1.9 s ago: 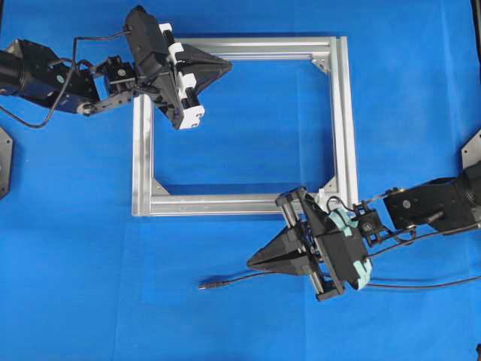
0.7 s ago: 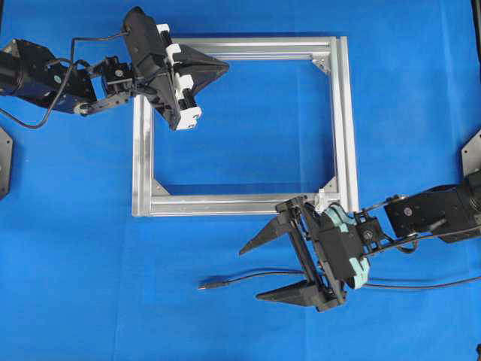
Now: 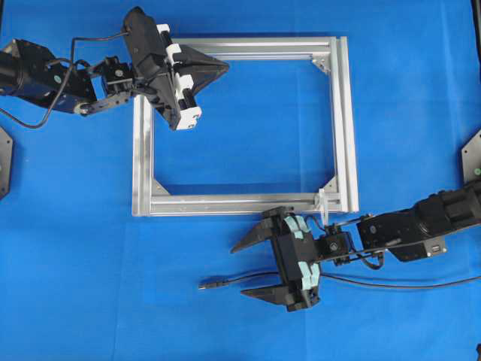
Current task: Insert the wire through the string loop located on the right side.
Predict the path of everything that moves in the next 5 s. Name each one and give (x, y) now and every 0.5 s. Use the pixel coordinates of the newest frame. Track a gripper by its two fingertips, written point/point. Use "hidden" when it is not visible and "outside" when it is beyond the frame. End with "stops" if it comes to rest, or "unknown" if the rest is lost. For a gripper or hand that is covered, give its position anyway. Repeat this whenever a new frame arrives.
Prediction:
black wire with plug: (338, 281) (338, 276) (338, 274) (337, 275) (337, 276) (337, 276) (338, 276) (346, 271) (359, 263) (390, 242) (407, 230)
robot's right gripper: (234, 297)/(225, 251) (232, 286)/(228, 258) (231, 274)/(231, 272) (229, 277)/(229, 276) (233, 279)/(233, 277) (233, 279)/(233, 278) (234, 279)/(233, 277) (234, 279)/(234, 277) (276, 271)/(275, 270) (342, 247)/(341, 246) (372, 236)/(372, 234)

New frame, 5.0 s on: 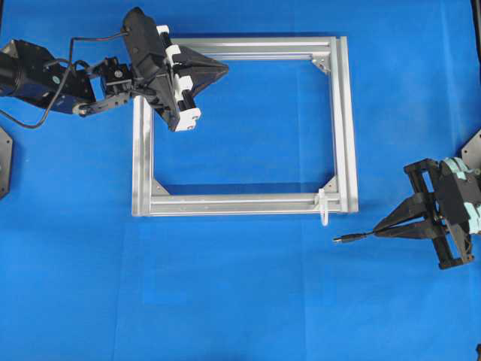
black wire with plug: (407, 230) (405, 210) (404, 202) (404, 202) (404, 202) (400, 204) (393, 208) (385, 212) stops
robot's left gripper: (220, 71)/(222, 74) (221, 72)/(222, 75) (221, 72)/(222, 75) (221, 73)/(222, 76) (221, 73)/(222, 76) (221, 72)/(222, 76) (221, 72)/(222, 76) (221, 72)/(222, 75) (228, 109)/(228, 112) (221, 213)/(220, 216) (228, 223)/(227, 226)
robot's right gripper: (372, 236)/(372, 234) (365, 214)/(365, 213) (363, 206)/(363, 205) (363, 206)/(363, 205) (363, 206)/(363, 205) (363, 206)/(363, 205) (349, 207)/(348, 205) (324, 212)/(324, 210) stops

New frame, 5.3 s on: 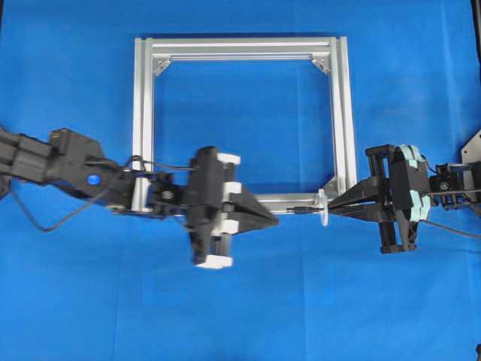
black wire with plug: (385, 212) (385, 212) (385, 212) (385, 212) (385, 212) (385, 212) (385, 212) (384, 211) (382, 210) (349, 218) (312, 216)
robot's left gripper: (268, 222)/(267, 226) (300, 218)/(299, 221) (300, 206)/(299, 232) (301, 191)/(298, 242) (297, 193)/(296, 240) (297, 193)/(296, 240) (297, 210)/(297, 219) (297, 210)/(297, 217) (292, 209)/(292, 216) (224, 204)/(224, 212) (144, 195)/(143, 202)
robot's right gripper: (323, 211)/(323, 210) (324, 211)/(324, 210) (324, 211)/(324, 210) (324, 211)/(324, 210) (324, 211)/(324, 210) (324, 211)/(324, 210) (324, 211)/(324, 210) (325, 220)/(324, 201) (326, 235)/(323, 184) stops

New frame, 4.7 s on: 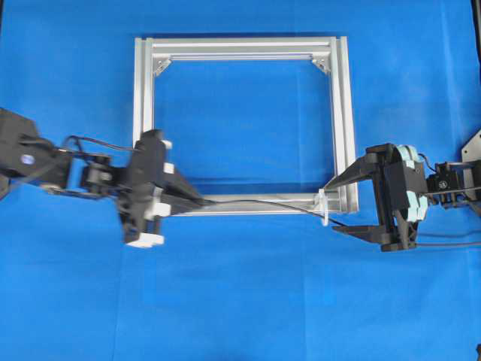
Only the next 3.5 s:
black wire with plug: (335, 222) (301, 213) (288, 210) (290, 209) stops
robot's left gripper: (192, 201)/(192, 208) (123, 190)/(122, 197) (97, 186)/(96, 194) (97, 189)/(95, 196) (99, 171)/(92, 214) (111, 169)/(101, 216) (111, 160)/(103, 208) (111, 160)/(104, 208)
robot's right gripper: (327, 235)/(323, 184) (328, 236)/(324, 184) (328, 236)/(324, 185) (330, 237)/(326, 184) (331, 237)/(326, 184) (338, 231)/(330, 175) (342, 228)/(334, 171) (342, 227)/(334, 170)

